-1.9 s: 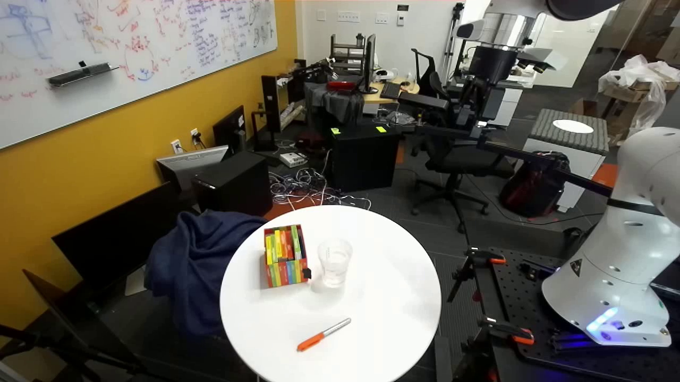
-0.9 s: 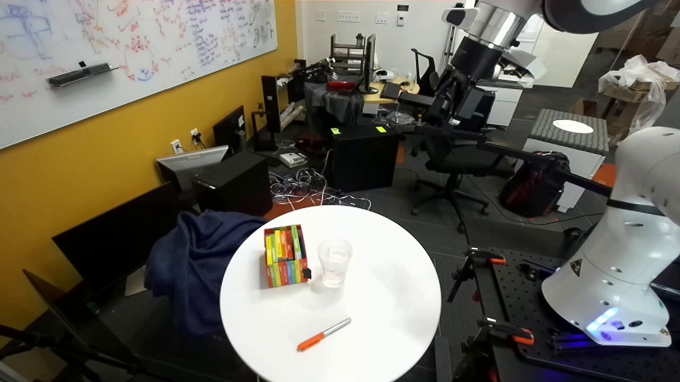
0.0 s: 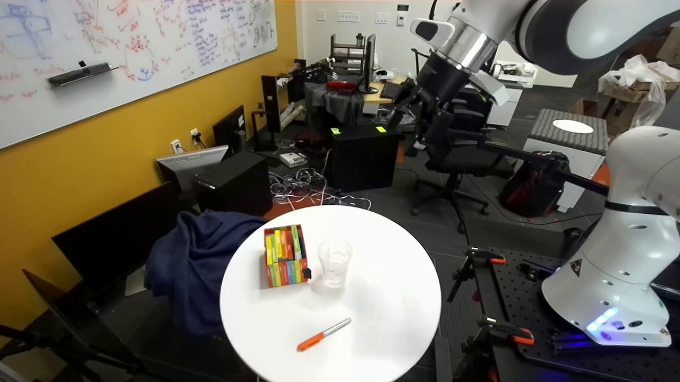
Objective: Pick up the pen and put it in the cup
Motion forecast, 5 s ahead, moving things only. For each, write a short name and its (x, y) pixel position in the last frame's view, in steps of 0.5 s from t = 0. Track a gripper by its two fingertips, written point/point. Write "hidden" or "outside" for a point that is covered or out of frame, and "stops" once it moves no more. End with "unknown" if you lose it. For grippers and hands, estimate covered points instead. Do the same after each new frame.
gripper: (388, 129)/(405, 154) (371, 147)/(390, 175) (351, 181)/(378, 211) (331, 206)/(362, 234) (315, 220)/(345, 248) (311, 225)/(340, 253) (315, 230)/(345, 256) (317, 242)/(346, 266) (309, 261)/(338, 283) (300, 279)/(327, 303) (298, 299)/(324, 325)

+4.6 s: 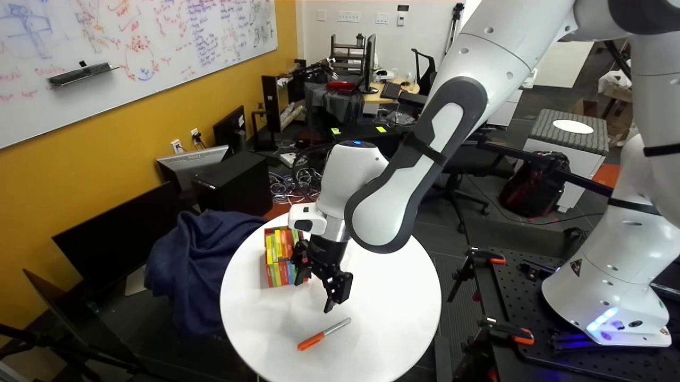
orange-capped grey marker pen: (324, 334) (324, 334) (324, 334) (324, 334) (324, 334) (322, 329) (321, 328) (310, 318) (307, 305) (307, 291) (307, 273)
gripper: (299, 283)/(326, 307) (298, 303)/(324, 328) (292, 314)/(317, 340) (292, 322)/(314, 348) (295, 327)/(315, 352) (300, 335)/(308, 346) (301, 338)/(304, 342) (287, 325)/(290, 330) (283, 309)/(285, 314) (283, 296)/(285, 302) (283, 276)/(284, 282)

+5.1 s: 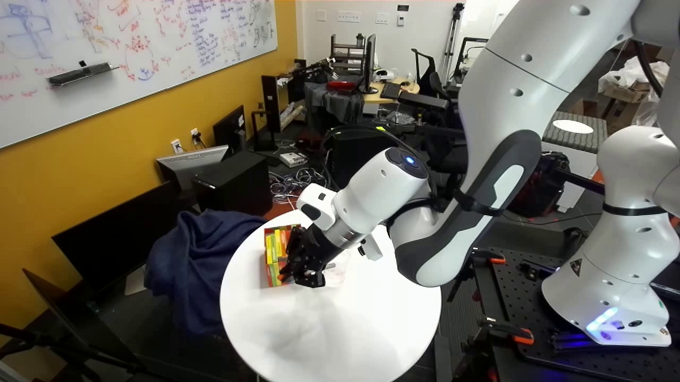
orange-capped grey marker pen: (307, 271) (299, 249) (296, 233) (294, 222) (296, 222) (305, 231) (321, 228) (324, 229) (318, 235) (316, 241) (322, 245)
gripper: (283, 273)/(285, 279) (275, 247)/(276, 253) (271, 227)/(272, 232) (271, 211)/(270, 216) (269, 207)/(267, 213) (286, 213)/(283, 218) (311, 209)/(307, 213) (315, 207)/(312, 211) (306, 213)/(303, 217) (301, 222)/(298, 226) (303, 209)/(297, 217)

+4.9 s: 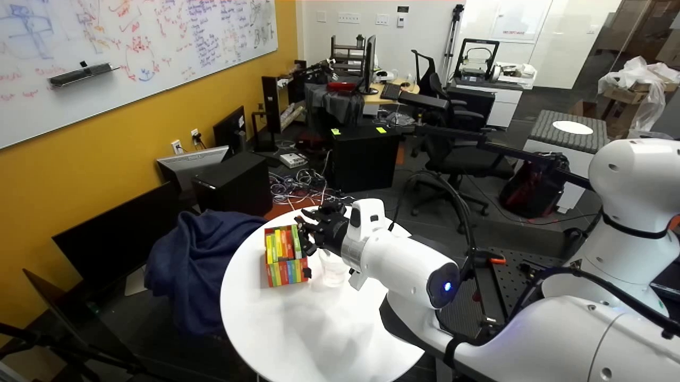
orange-capped grey marker pen: (318, 238) (334, 264) (335, 265) (335, 265) (335, 265) (335, 265) hidden hidden hidden (335, 265) hidden
gripper: (302, 211)/(297, 217) (310, 204)/(293, 223) (314, 205)/(291, 234) (313, 207)/(290, 237) (312, 211)/(289, 242) (304, 216)/(279, 247) (273, 235)/(243, 271) (221, 268)/(181, 318) (135, 340)/outside (183, 312)/(143, 365) (187, 269)/(155, 308)

